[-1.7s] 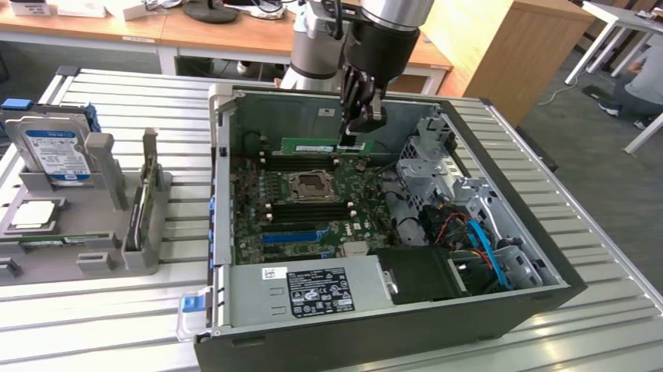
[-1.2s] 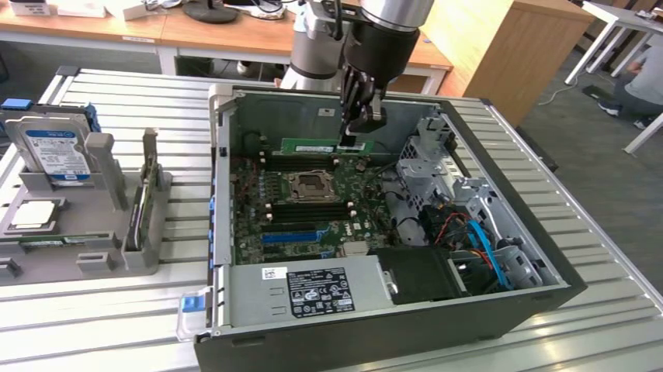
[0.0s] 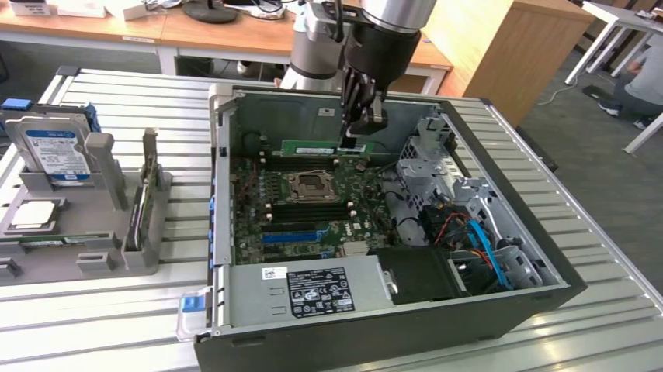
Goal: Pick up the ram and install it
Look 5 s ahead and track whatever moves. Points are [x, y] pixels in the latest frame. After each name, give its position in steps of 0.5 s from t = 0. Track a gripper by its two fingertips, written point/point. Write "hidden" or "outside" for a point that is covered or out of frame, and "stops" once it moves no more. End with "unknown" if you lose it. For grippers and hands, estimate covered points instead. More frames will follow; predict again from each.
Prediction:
green RAM stick: [327, 149] [327, 151] [326, 153] [325, 156] [325, 159] [324, 163] [322, 169] [322, 171] stops
black robot gripper: [348, 148]/[348, 144] [347, 150]/[347, 146] [347, 152]/[347, 148] [346, 155]/[346, 151] [345, 158]/[345, 153] [343, 162]/[343, 158] [341, 169]/[341, 165] [340, 171]/[340, 167] stops

